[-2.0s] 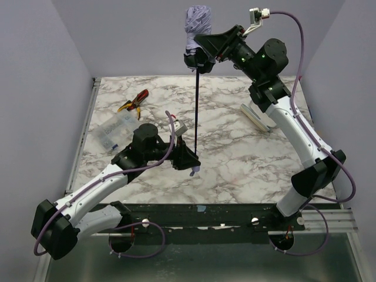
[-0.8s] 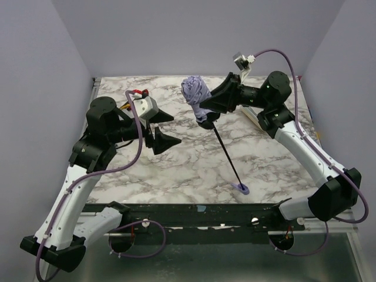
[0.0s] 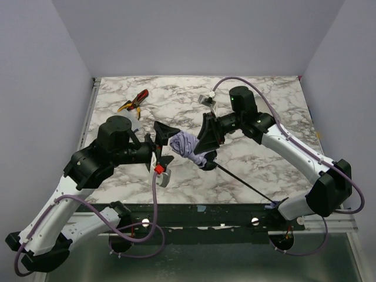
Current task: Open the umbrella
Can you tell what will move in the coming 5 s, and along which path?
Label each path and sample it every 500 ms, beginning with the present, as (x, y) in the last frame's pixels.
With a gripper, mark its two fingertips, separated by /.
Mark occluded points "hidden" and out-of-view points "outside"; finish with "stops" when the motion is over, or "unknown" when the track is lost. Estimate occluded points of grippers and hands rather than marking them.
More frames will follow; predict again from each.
lavender and black folding umbrella: (207, 159) (207, 168) (206, 173) (208, 165) (211, 149) (214, 149) (211, 151) (207, 159) stops
robot's left gripper: (180, 131)/(174, 157) (191, 150)/(181, 165) (184, 164)/(183, 166) (178, 159)/(179, 163) (186, 146)/(187, 148) (185, 147)/(185, 148) (176, 132)/(181, 146) (177, 156)/(177, 169) (183, 155)/(182, 164) (183, 157)/(183, 157) (186, 149)/(186, 149)
robot's right gripper: (194, 151)/(192, 149) (192, 161)/(190, 158) (192, 165)/(189, 155) (200, 146)/(200, 124) (199, 156)/(197, 129) (202, 161)/(200, 139) (199, 156)/(199, 150) (189, 165)/(189, 161) (188, 165)/(188, 161) (188, 164)/(188, 160) (190, 166)/(190, 161)

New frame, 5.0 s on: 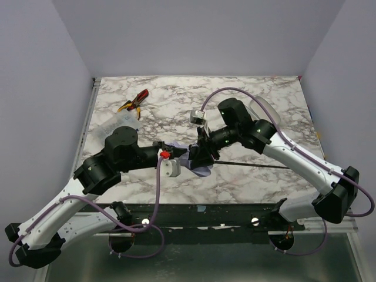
lavender and black folding umbrella: (207, 159) (208, 160) (210, 149) (211, 153) (219, 148) (224, 145) (224, 148) (226, 149) (226, 146) (214, 138) (197, 129)
robot's left gripper: (186, 149)/(186, 150) (179, 132)/(179, 133) (171, 145)/(171, 145) (166, 139)/(174, 159) (155, 139)/(168, 160) (176, 149)/(177, 176) (191, 138)/(190, 160) (191, 139)/(190, 161) (190, 151)/(190, 154) (185, 147)/(186, 153) (173, 136)/(177, 140)
robot's right gripper: (190, 166)/(190, 161) (193, 167)/(193, 161) (195, 155)/(196, 150) (198, 159)/(199, 153) (218, 131)/(221, 131) (207, 144)/(209, 145) (202, 150)/(204, 149) (201, 152)/(202, 151) (200, 153)/(201, 152) (188, 110)/(194, 99) (196, 95)/(203, 79)

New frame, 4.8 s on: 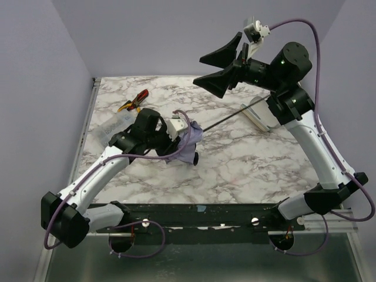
lavender and black folding umbrella: (197, 134) (196, 121) (194, 108) (202, 106) (217, 107) (222, 112) (194, 120) (194, 121) (194, 122) (192, 133) (194, 137)
robot's left gripper: (176, 146)/(178, 151) (175, 123)/(179, 127) (181, 119)/(184, 123) (178, 120)/(184, 129) (144, 113)/(162, 123) (138, 109)/(157, 116) (145, 110)/(161, 128) (168, 111)/(174, 130) (189, 130)/(189, 130) (196, 147)/(196, 149) (184, 152)/(184, 164)
robot's right gripper: (194, 79)/(200, 59) (204, 84)/(215, 75) (195, 68)/(202, 61) (192, 71)/(192, 70) (208, 98)/(209, 98) (226, 82)/(227, 82) (210, 75)/(211, 75) (192, 90)/(193, 89) (184, 95)/(185, 94) stops

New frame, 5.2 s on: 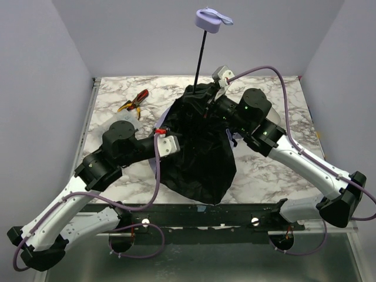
lavender and black folding umbrella: (195, 135) (195, 137) (194, 138) (192, 138) (189, 138) (187, 140) (180, 142) (180, 149) (184, 157) (185, 160) (182, 154)
robot's left gripper: (183, 136)/(185, 145) (177, 123)/(180, 128) (151, 121)/(157, 128) (136, 116)/(148, 123) (166, 104)/(170, 106) (179, 111)/(182, 112) (157, 115)/(162, 115) (162, 108)/(168, 113) (188, 133)/(190, 136) (193, 135)/(196, 139) (178, 124)/(187, 128)
robot's right gripper: (186, 95)/(187, 94) (184, 100)/(185, 99) (188, 101)/(189, 100) (190, 103)/(191, 102) (186, 102)/(187, 101) (181, 104)/(181, 103) (182, 107)/(182, 106) (181, 123)/(181, 121) (179, 128)/(179, 127) (175, 132)/(175, 130) (174, 128)/(174, 127)

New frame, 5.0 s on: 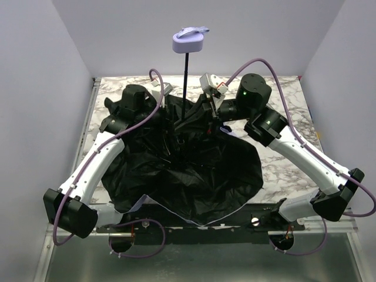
lavender and black folding umbrella: (182, 154) (179, 152) (186, 164) (186, 169) (183, 166) (174, 162) (183, 148) (186, 137) (183, 137) (182, 137) (181, 135)
robot's left gripper: (178, 125)/(188, 128) (176, 117)/(183, 124) (195, 134)/(196, 137) (204, 154)/(204, 156) (207, 152)/(209, 156) (201, 133)/(210, 140) (162, 85)/(177, 97) (170, 111)/(178, 128) (187, 112)/(189, 119) (187, 115)/(189, 119) (185, 112)/(188, 118)
robot's right gripper: (174, 128)/(174, 127) (175, 130)/(175, 128) (175, 137)/(175, 135) (173, 141)/(173, 139) (170, 141)/(170, 140) (168, 137)/(168, 136) (178, 119)/(178, 117) (181, 101)/(182, 100) (180, 100)/(181, 99) (177, 101)/(178, 100) (175, 99)/(176, 98)

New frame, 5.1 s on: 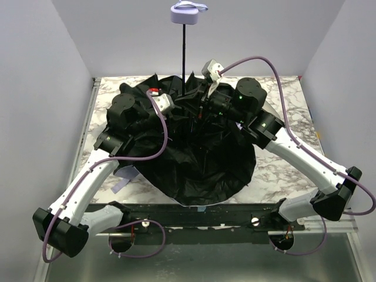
lavender and black folding umbrella: (181, 134) (181, 133) (176, 132) (171, 131) (166, 129) (159, 124) (129, 95) (115, 82) (114, 75) (132, 79) (126, 76)
robot's left gripper: (185, 111)/(188, 118) (186, 110)/(188, 117) (185, 107)/(188, 113) (185, 107)/(187, 110) (185, 106)/(188, 110) (183, 104)/(184, 106) (165, 75)/(166, 77) (146, 66)/(147, 68) (150, 76)/(149, 77) (154, 76)/(153, 77) (151, 62)/(150, 63)
robot's right gripper: (176, 98)/(176, 97) (175, 98)/(175, 97) (177, 87)/(178, 86) (179, 86)/(180, 85) (180, 87)/(180, 86) (182, 98)/(189, 85) (196, 120)/(210, 99) (206, 102)/(220, 93) (202, 109)/(214, 101) (191, 146)/(196, 136) (195, 162)/(197, 159)

